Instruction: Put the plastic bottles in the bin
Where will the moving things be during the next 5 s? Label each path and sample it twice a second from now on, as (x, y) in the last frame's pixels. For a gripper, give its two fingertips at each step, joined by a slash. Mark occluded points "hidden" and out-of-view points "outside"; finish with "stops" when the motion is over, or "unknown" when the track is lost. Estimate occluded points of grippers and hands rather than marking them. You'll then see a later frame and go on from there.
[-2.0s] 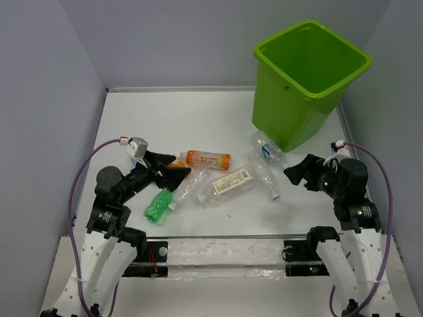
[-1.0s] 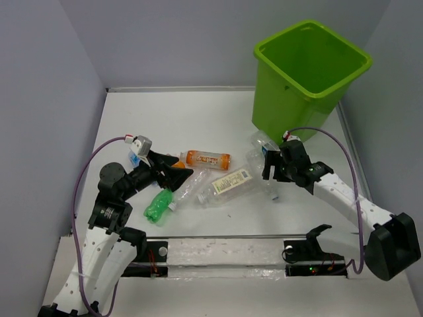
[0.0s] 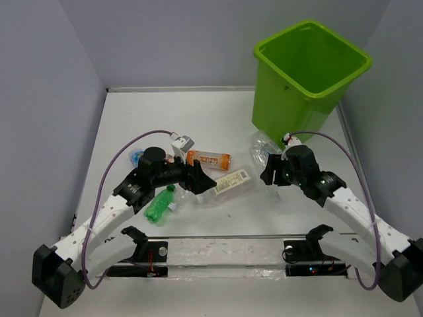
clear bottle with white cap: (264, 166) (285, 86) (315, 33) hidden hidden hidden hidden hidden hidden hidden hidden
large clear bottle with cream label: (227, 186) (227, 186) (227, 186) (228, 179) (228, 169) (228, 159) (243, 89) (265, 44) (280, 34) (285, 61) hidden
clear bottle with blue and white label: (269, 150) (269, 150) (269, 150) (269, 150) (269, 150) (269, 150) (270, 149) (263, 152) (250, 153) (247, 140) (250, 116)
robot's left gripper: (201, 173)/(215, 182) (225, 168)/(242, 185) (224, 168)/(240, 185) (225, 170)/(240, 188) (228, 173)/(239, 186) (234, 142)/(249, 155) (228, 72)/(249, 82) (249, 31)/(271, 36) (269, 14)/(290, 15) (273, 35)/(297, 38) outside/(239, 8)
robot's right gripper: (261, 175)/(275, 175) (280, 97)/(295, 95) (309, 29)/(329, 32) (305, 56)/(332, 58) (281, 134)/(300, 134) (274, 151)/(293, 154) (269, 154)/(288, 157) (261, 157)/(273, 159) (253, 172)/(264, 173) (250, 172)/(260, 171) (254, 133)/(265, 130)

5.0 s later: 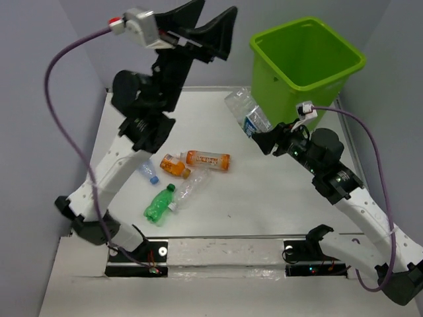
clear bottle with blue and white label: (250, 117) (299, 23) (293, 79) (299, 89) hidden hidden hidden hidden hidden hidden hidden
tall bottle with orange label: (206, 160) (206, 160) (206, 160) (206, 160) hidden hidden hidden (206, 79) (198, 111) (190, 112) (191, 114)
clear bottle with white cap: (190, 188) (190, 188) (190, 188) (190, 188) (190, 188) (190, 188) (190, 188) (190, 188) (190, 188) (190, 190) (206, 196)
robot's left gripper: outside/(238, 8) (190, 120)/(215, 122) (194, 155)/(217, 165) (210, 156)/(227, 173) (211, 151)/(224, 168) (217, 144)/(224, 155) (219, 131)/(227, 140) (204, 72)/(220, 76) (192, 96)/(207, 98) (182, 100)/(198, 102) (183, 102)/(199, 104)
robot's right gripper: (254, 133)/(265, 130) (296, 41)/(314, 43) (302, 50)/(329, 54) (290, 106)/(310, 104) (283, 149)/(298, 144) (275, 171)/(288, 165) (269, 176)/(278, 172) (225, 191)/(240, 188) (198, 172)/(217, 172) (193, 171)/(211, 174) (212, 174)/(226, 178)

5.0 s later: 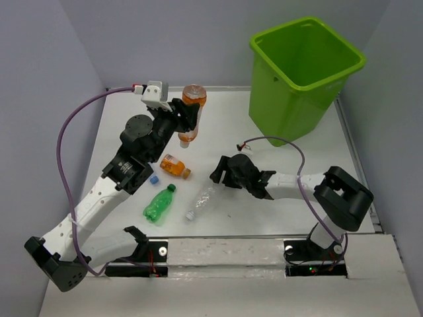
tall bottle with orange label: (191, 114) (195, 107) (205, 65) (243, 32) (288, 10) (307, 85) hidden hidden hidden hidden hidden
clear bottle with white cap: (206, 196) (242, 129) (319, 37) hidden hidden hidden hidden hidden hidden hidden hidden
green bottle: (159, 204) (159, 204) (159, 204) (159, 204) (159, 204) (159, 204) (159, 204) (159, 204) (159, 203) (167, 202) (193, 186)
robot's left gripper: (183, 102)/(199, 104) (186, 96)/(201, 98) (193, 53)/(207, 57) (229, 20)/(241, 24) outside (278, 24)/(298, 26) (182, 49)/(210, 54) (128, 141)/(154, 134) (117, 155)/(140, 141) (125, 158)/(149, 144) (133, 168)/(150, 150)
robot's right gripper: (212, 174)/(226, 178) (251, 111)/(267, 113) (343, 8)/(367, 19) (312, 56)/(322, 57) (331, 80)/(335, 80) (301, 97)/(311, 93) (208, 166)/(221, 159) (165, 195)/(185, 190) (150, 193)/(170, 193) (161, 197)/(172, 196) (184, 184)/(196, 180)

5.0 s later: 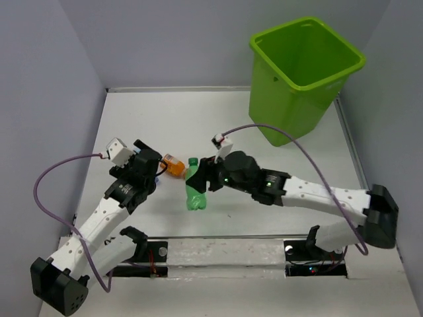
green bottle: (195, 185) (280, 80) (316, 59) (309, 86) hidden hidden hidden hidden hidden hidden hidden
small orange bottle: (174, 166) (174, 166) (174, 166) (174, 166) (175, 167) (179, 163) (262, 41) (289, 74) hidden hidden (293, 83)
clear bottle with blue cap: (143, 165) (143, 165) (145, 165) (147, 165) (147, 159) (141, 155) (145, 128) (197, 71) (268, 31) (296, 68) (308, 84)
robot's left gripper: (133, 167)/(149, 150) (129, 160)/(143, 142) (132, 160)/(146, 143) (135, 164)/(146, 150) (133, 156)/(141, 146) (125, 150)/(133, 140) (131, 120)/(140, 111) (181, 55)/(193, 49) (259, 9)/(274, 4) (277, 40)/(300, 37) (272, 33)/(297, 32)
robot's right gripper: (188, 178)/(200, 173) (314, 21)/(339, 24) (294, 41)/(321, 41) (193, 110)/(207, 95) (174, 171)/(181, 156) (170, 166)/(176, 158) (242, 42)/(259, 34) (290, 46)/(314, 47) (339, 74)/(339, 74) (310, 125)/(310, 125) (302, 124)/(302, 124)

